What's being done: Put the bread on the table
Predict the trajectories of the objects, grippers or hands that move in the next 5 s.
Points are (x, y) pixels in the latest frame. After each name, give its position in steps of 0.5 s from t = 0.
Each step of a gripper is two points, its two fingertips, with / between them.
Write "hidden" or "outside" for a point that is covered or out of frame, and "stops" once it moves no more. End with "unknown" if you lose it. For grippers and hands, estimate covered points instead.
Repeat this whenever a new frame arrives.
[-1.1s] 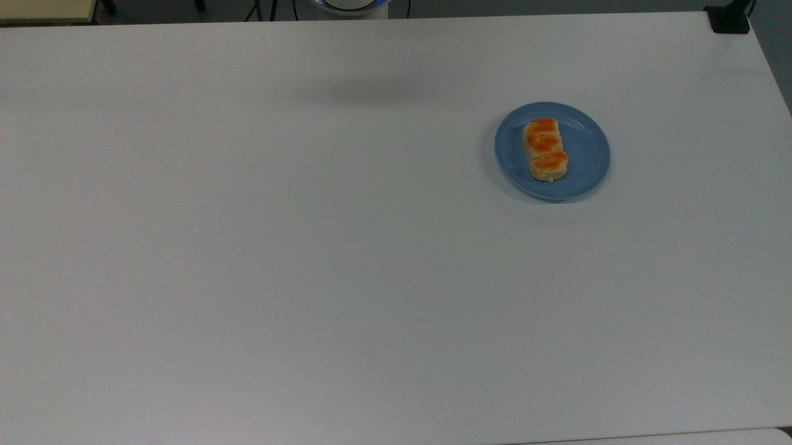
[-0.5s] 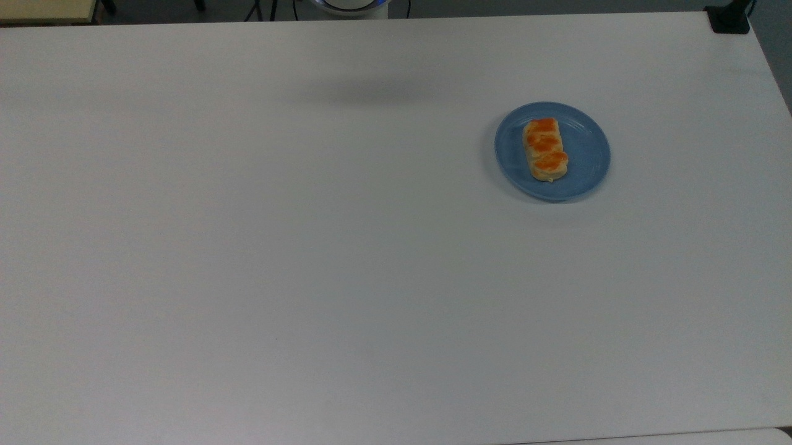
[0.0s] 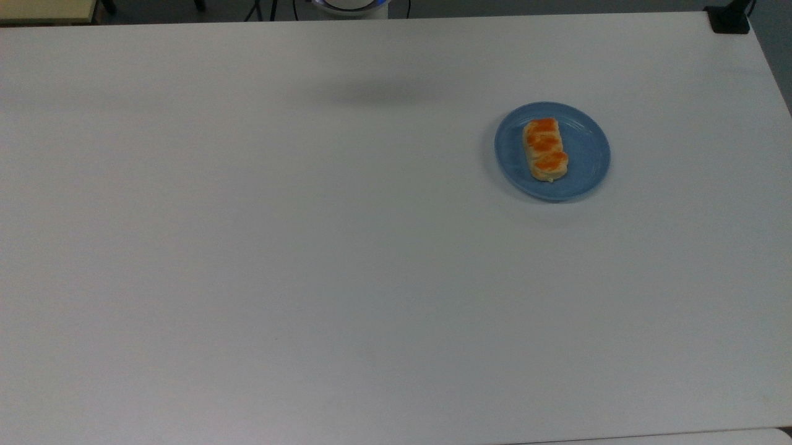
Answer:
toy bread loaf: (546, 150) (546, 150) (546, 150) (546, 150) (546, 150) (546, 150) (546, 150) (543, 152) (481, 164) (345, 178) (236, 178)
black two-finger gripper: outside outside outside (455, 46)/(521, 31) (500, 96)/(561, 87) (514, 134)/(572, 129) (518, 151)/(571, 149) (522, 157)/(561, 153) (458, 168)/(501, 164) (321, 182)/(366, 178) (213, 183)/(257, 179)

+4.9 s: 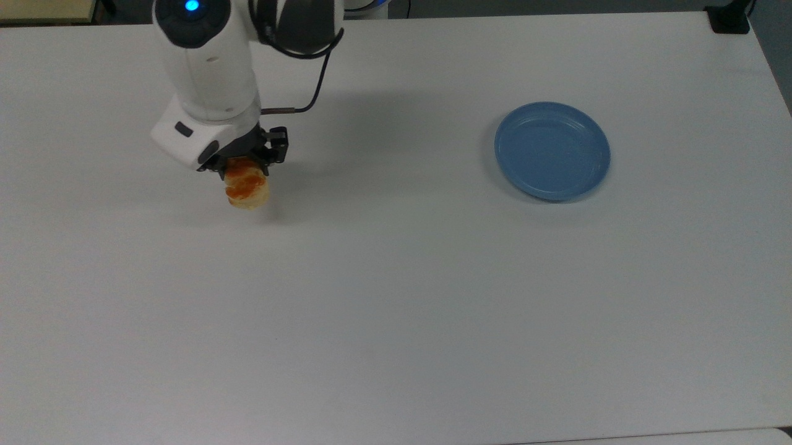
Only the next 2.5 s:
toy bread loaf: (245, 176) (188, 193) (180, 195) stops
black two-finger gripper: (223, 180)/(266, 176) (167, 195)/(211, 196) (149, 192)/(206, 193) (145, 159)/(208, 171) (176, 87)/(243, 104) outside

